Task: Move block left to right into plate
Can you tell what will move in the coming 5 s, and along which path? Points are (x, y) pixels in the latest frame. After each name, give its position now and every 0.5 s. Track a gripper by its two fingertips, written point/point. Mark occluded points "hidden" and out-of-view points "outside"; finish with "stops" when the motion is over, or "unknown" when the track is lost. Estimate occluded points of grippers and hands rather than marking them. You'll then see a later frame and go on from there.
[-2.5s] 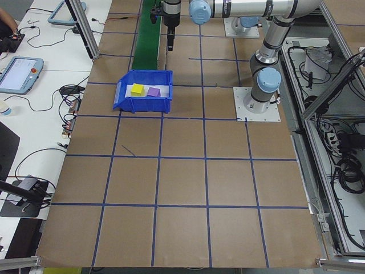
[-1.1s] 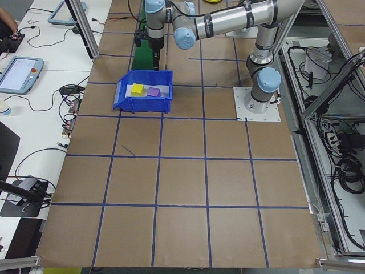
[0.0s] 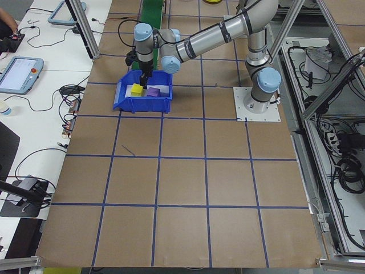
purple block: (153, 93) (153, 93) (153, 93) (153, 93) (153, 93) (152, 92) (152, 90) (149, 75) (146, 59) (144, 55) (144, 56)
black gripper: (143, 88)/(144, 84) (145, 91)/(146, 87) (146, 94)/(148, 90) (145, 93)/(147, 89) (145, 93)/(147, 89) (145, 92)/(148, 88) (146, 90)/(149, 86) (145, 75)/(147, 71) (143, 59)/(145, 56) (142, 54)/(144, 51) (140, 56)/(142, 53)

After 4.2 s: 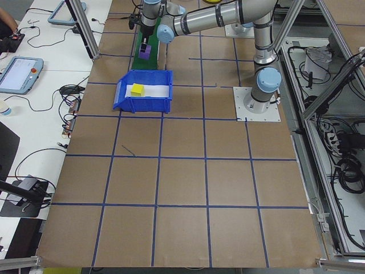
purple block: (145, 52) (144, 57) (144, 55) (145, 52) hidden hidden hidden (147, 36) (147, 34) (147, 33) hidden
yellow block: (137, 90) (137, 90) (137, 90) (137, 90) (137, 90) (137, 90) (136, 88) (134, 86) (136, 66) (139, 51) (143, 56)
black gripper: (143, 52)/(144, 49) (142, 56)/(144, 53) (137, 56)/(139, 52) (134, 65)/(135, 62) (133, 80)/(135, 76) (133, 92)/(135, 88) (133, 90)/(135, 85) (132, 89)/(135, 83) (135, 70)/(137, 64) (139, 55)/(140, 50) (142, 56)/(143, 52)

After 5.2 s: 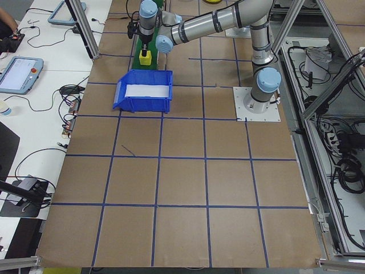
purple block: hidden hidden (149, 21) (150, 18) (150, 15) (150, 12) (150, 10) hidden hidden hidden hidden
yellow block: (145, 58) (146, 53) (146, 49) (146, 46) (147, 42) (147, 39) (148, 36) (148, 33) (148, 30) (149, 26) (149, 24)
black gripper: (144, 56)/(145, 53) (158, 53)/(159, 50) (172, 50)/(173, 47) stops

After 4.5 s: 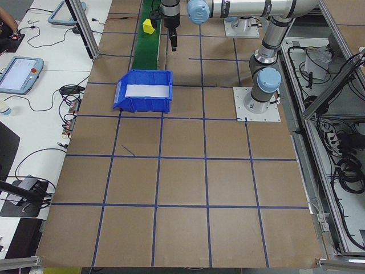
yellow block: (149, 26) (149, 24) (149, 22) (150, 18) (150, 15) (151, 12) (151, 9) hidden hidden hidden hidden

